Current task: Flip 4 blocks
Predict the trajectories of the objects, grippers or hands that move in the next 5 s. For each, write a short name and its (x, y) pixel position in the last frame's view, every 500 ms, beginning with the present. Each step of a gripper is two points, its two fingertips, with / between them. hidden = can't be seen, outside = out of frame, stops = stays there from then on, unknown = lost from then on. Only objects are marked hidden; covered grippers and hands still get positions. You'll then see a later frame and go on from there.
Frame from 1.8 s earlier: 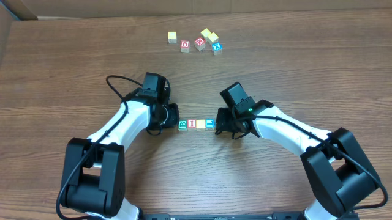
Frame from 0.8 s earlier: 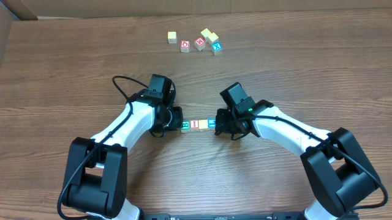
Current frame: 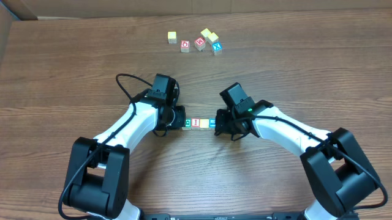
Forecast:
green B block: (187, 124) (185, 123) (184, 122) (184, 120) (184, 118) stops
red I block: (195, 123) (194, 123) (193, 124) (192, 123) (190, 123) (188, 123) stops
yellow block: (205, 124) (202, 125) (202, 126) (200, 127) (197, 129) (193, 130) (190, 131) stops
blue L block: (213, 124) (211, 126) (209, 128) (207, 131) (203, 134) hidden hidden hidden hidden (190, 141) hidden
robot's left gripper: (179, 123)/(179, 123) (178, 121)/(178, 121) (177, 120)/(177, 120) (177, 117)/(177, 117) (177, 113)/(177, 113) (177, 110)/(177, 110) (178, 110)/(178, 110) (179, 110)/(179, 110) (179, 108)/(179, 108) stops
robot's right gripper: (220, 126)/(220, 126) (217, 129)/(217, 129) (216, 132)/(216, 132) (214, 134)/(214, 134) (206, 143)/(206, 143) (197, 146)/(197, 146) (192, 148)/(193, 148) (191, 149)/(191, 149) (191, 149)/(191, 149) (201, 149)/(201, 149) (199, 150)/(199, 150)

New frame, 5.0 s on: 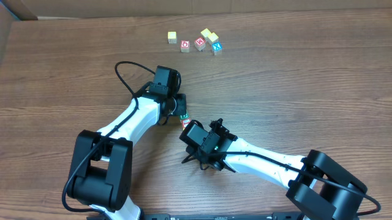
robot's left gripper: (178, 107)/(178, 107) (178, 108)/(178, 108) (179, 108)/(179, 108) (179, 107)/(179, 107) (179, 105)/(179, 105) (177, 99)/(177, 99) (169, 109)/(169, 109) (171, 113)/(171, 113) (173, 115)/(173, 115) (175, 116)/(175, 116) (178, 116)/(178, 116)
robot's right gripper: (199, 150)/(199, 150) (196, 150)/(196, 150) (195, 150)/(195, 150) (193, 149)/(193, 149) (191, 148)/(191, 148) (184, 153)/(184, 153) (226, 118)/(226, 118) (244, 113)/(244, 113) stops

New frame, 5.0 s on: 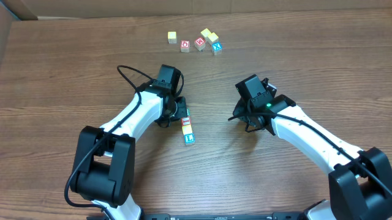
robot's left gripper: (178, 116)/(178, 116) (171, 116)/(171, 116) (147, 125)/(158, 121) (138, 126)/(158, 116) stops
robot's right gripper: (245, 112)/(245, 112) (245, 112)/(246, 112) (241, 109)/(267, 113) (245, 111)/(275, 112) (246, 111)/(276, 111) (246, 111)/(276, 111) (246, 111)/(276, 111) (246, 111)/(276, 111) (246, 111)/(276, 111) (246, 111)/(276, 111) (257, 65)/(291, 71)

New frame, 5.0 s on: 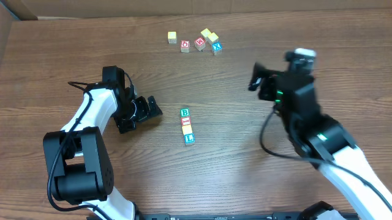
robot's right gripper: (257, 65)/(291, 71) (305, 82)/(349, 79) (319, 110)/(364, 106) (314, 118)/(355, 112) (328, 131)/(372, 119) (314, 128)/(356, 116) (300, 124)/(338, 114) (282, 125)/(314, 119) stops

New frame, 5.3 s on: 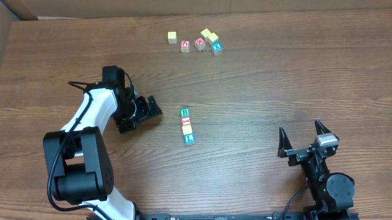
robot's left gripper: (137, 127)/(160, 114) (127, 108)/(153, 96) (106, 107)/(139, 101) (119, 155)/(149, 146) (123, 140)/(151, 136) (101, 118)/(140, 125) (110, 119)/(145, 124) (109, 131)/(140, 127) (110, 131)/(141, 128) stops

